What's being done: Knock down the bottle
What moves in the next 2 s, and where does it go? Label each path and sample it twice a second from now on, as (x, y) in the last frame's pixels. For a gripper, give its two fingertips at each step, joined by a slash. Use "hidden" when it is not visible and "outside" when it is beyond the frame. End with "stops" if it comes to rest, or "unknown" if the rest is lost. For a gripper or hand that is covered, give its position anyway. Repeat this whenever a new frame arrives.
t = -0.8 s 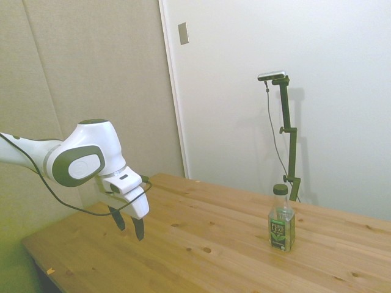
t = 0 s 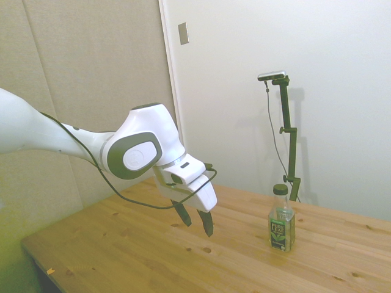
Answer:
robot gripper: (189, 226)/(210, 236) (217, 219)/(240, 228) (248, 213)/(268, 219) (270, 210)/(279, 212) (278, 203)/(281, 204)

